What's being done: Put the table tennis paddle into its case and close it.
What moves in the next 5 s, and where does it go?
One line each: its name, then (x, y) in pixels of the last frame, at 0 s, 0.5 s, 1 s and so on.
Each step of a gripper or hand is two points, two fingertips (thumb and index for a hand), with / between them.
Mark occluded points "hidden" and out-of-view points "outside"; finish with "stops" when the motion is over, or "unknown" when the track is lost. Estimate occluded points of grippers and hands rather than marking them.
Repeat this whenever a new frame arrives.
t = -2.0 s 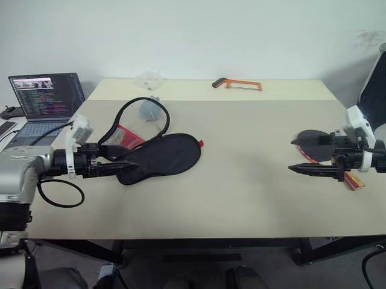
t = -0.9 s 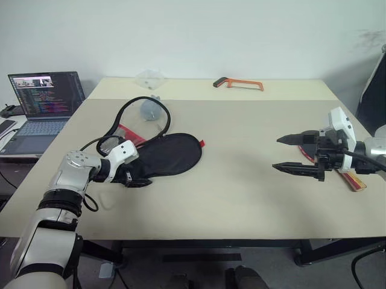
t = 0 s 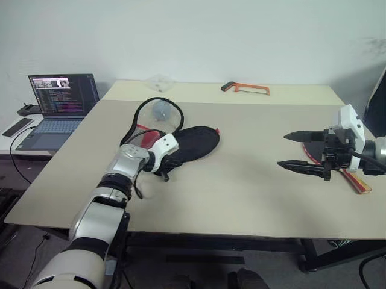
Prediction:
black and red paddle case: (169, 138) (209, 132) (222, 134) (221, 138) (218, 138) (216, 138) (211, 138) (210, 138) (215, 138) stops
table tennis paddle: (332, 156) (334, 156) (333, 155) (330, 154) (328, 153) (326, 152) (320, 150) (316, 148) stops
blue and white plush keychain: (162, 110) (183, 113) (191, 114) (189, 114) (187, 114) (185, 115) (179, 115) (176, 116) stops
left gripper: (183, 163)/(179, 158) (233, 150)/(230, 145) (251, 144)/(247, 140) (258, 138)/(249, 126) (171, 154)/(166, 140) (158, 164)/(152, 151) (159, 165)/(153, 152) stops
right gripper: (277, 163)/(283, 137) (270, 163)/(276, 137) (267, 165)/(271, 138) (260, 164)/(266, 138) (241, 148)/(252, 135) (231, 152)/(238, 140) (225, 156)/(231, 144) (228, 151)/(233, 142) (239, 142)/(241, 134) (239, 138)/(242, 130) (242, 122)/(248, 118)

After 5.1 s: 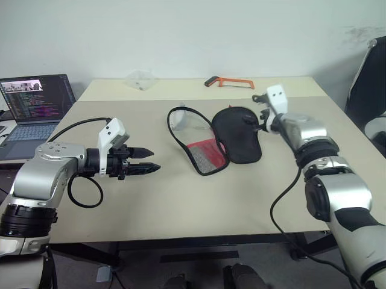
table tennis paddle: (317, 148) (318, 148) (318, 148) (318, 148) (321, 149) (303, 140) (277, 131) (254, 129) (240, 127) (238, 128) (240, 133)
left gripper: (161, 167)/(154, 154) (163, 166)/(157, 153) (166, 166)/(160, 153) (168, 166)/(162, 153) (168, 169)/(162, 155) (167, 169)/(161, 156) (167, 171)/(160, 158) (166, 173)/(160, 160) (166, 174)/(159, 161) (166, 173)/(159, 159) (167, 170)/(161, 158)
right gripper: (242, 118)/(249, 116) (270, 130)/(276, 127) (297, 149)/(303, 145) (324, 168)/(330, 162) (329, 167)/(333, 163) (308, 159)/(312, 155) (280, 151)/(284, 147) (254, 148)/(258, 143) (238, 146)/(241, 141) stops

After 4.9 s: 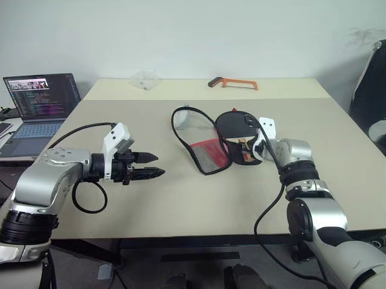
black and red paddle case: (220, 139) (221, 139) (222, 139) (226, 139) (244, 137) (244, 137) (241, 137) (236, 136) (231, 136) (227, 136) (224, 143)
table tennis paddle: (239, 133) (241, 133) (242, 133) (243, 133) (243, 133) (243, 133) (240, 133) (236, 133) (231, 132) (227, 133) (224, 139)
blue and white plush keychain: (182, 118) (183, 118) (184, 118) (185, 118) (185, 117) (185, 117) (182, 118) (178, 118) (174, 119) (170, 121) (168, 121)
left gripper: (166, 172)/(159, 158) (173, 165)/(167, 156) (181, 159)/(175, 154) (203, 151)/(199, 149) (258, 133)/(253, 131) (216, 134)/(207, 124) (193, 154)/(182, 137) (184, 170)/(174, 153) (178, 184)/(168, 165) (179, 185)/(169, 166) (180, 186)/(170, 168)
right gripper: (237, 148)/(241, 143) (234, 151)/(243, 140) (231, 154)/(245, 137) (238, 146)/(255, 127) (271, 99)/(293, 83) (268, 127)/(275, 122) (261, 140)/(266, 136) (249, 143)/(253, 138) (238, 144)/(242, 140) (235, 145)/(239, 140) (231, 152)/(234, 148)

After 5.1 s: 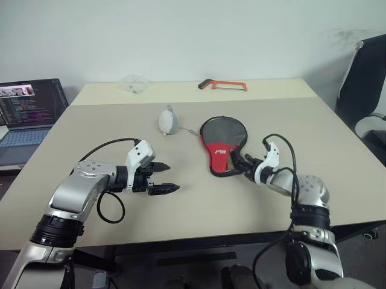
black and red paddle case: (224, 144) (218, 171) (217, 187) (218, 192) stops
table tennis paddle: (224, 141) (218, 165) (217, 181) (217, 186) stops
blue and white plush keychain: (168, 121) (180, 131) (182, 138) (183, 142) (185, 143) (188, 142) (192, 144) (194, 142) (199, 134) (209, 126) (223, 124)
left gripper: (180, 187)/(171, 168) (178, 187)/(170, 167) (179, 186)/(170, 167) (179, 185)/(171, 166) (180, 181)/(171, 162) (186, 155)/(174, 139) (198, 147)/(186, 134) (203, 148)/(193, 137) (205, 140)/(198, 129) (213, 131)/(206, 121) (227, 129)/(222, 119)
right gripper: (230, 154)/(233, 150) (228, 185)/(231, 180) (227, 204)/(230, 198) (228, 213)/(231, 208) (234, 212)/(241, 205) (220, 177)/(231, 171) (203, 172)/(209, 170) (203, 178)/(208, 176) (203, 180)/(208, 178) (203, 182)/(208, 179) (203, 184)/(208, 181)

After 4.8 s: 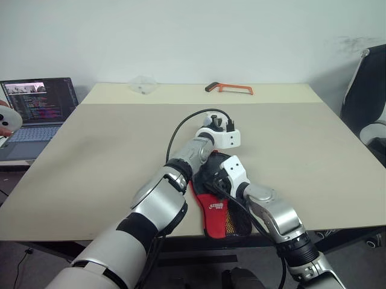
blue and white plush keychain: (216, 123) (234, 125) (240, 126) (237, 147) (236, 156) (235, 155) (236, 149) (240, 146) (240, 146) (241, 147) (243, 149)
white handheld controller: (7, 119) (14, 126) (17, 135) hidden hidden hidden hidden hidden hidden hidden hidden
left gripper: (220, 128)/(214, 118) (238, 130)/(233, 120) (243, 132)/(239, 122) (240, 153)/(238, 142) (237, 162)/(235, 150) (232, 161)/(231, 145) (224, 144)/(222, 119) (201, 143)/(195, 121) (226, 176)/(220, 165) (231, 182)/(225, 176) (233, 179)/(228, 174)
right gripper: (203, 184)/(209, 181) (203, 185)/(208, 182) (202, 185)/(207, 182) (199, 185)/(205, 182) (197, 185)/(202, 182) (195, 185)/(200, 182) (194, 185)/(200, 182) (209, 190)/(218, 187) (235, 126)/(254, 118) (237, 124)/(247, 120) (231, 145)/(239, 141)
human hand on the left: (11, 134)/(9, 107) (25, 140)/(25, 115) (25, 151)/(31, 125) (13, 155)/(11, 133) (4, 159)/(0, 138) outside outside outside outside outside outside

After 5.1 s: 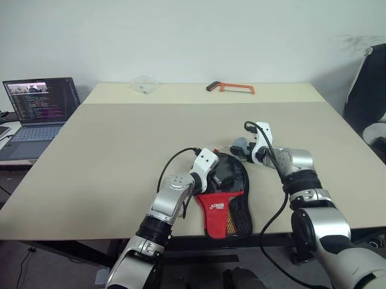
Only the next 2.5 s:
black and red paddle case: (221, 194) (222, 194) (223, 195) (227, 196) (230, 197) (229, 198)
table tennis paddle: (221, 188) (221, 188) (223, 189) (226, 190) (229, 191) (229, 192)
blue and white plush keychain: (243, 149) (253, 146) (274, 161) (290, 203) (300, 260) (292, 247)
left gripper: (234, 179)/(229, 174) (236, 179)/(231, 175) (238, 181)/(232, 176) (240, 183)/(235, 178) (243, 185)/(238, 180) (243, 187)/(237, 182)
right gripper: (230, 149)/(238, 146) (243, 148)/(249, 143) (269, 165)/(273, 155) (291, 210)/(292, 199) (306, 271)/(302, 256) (297, 259)/(294, 244)

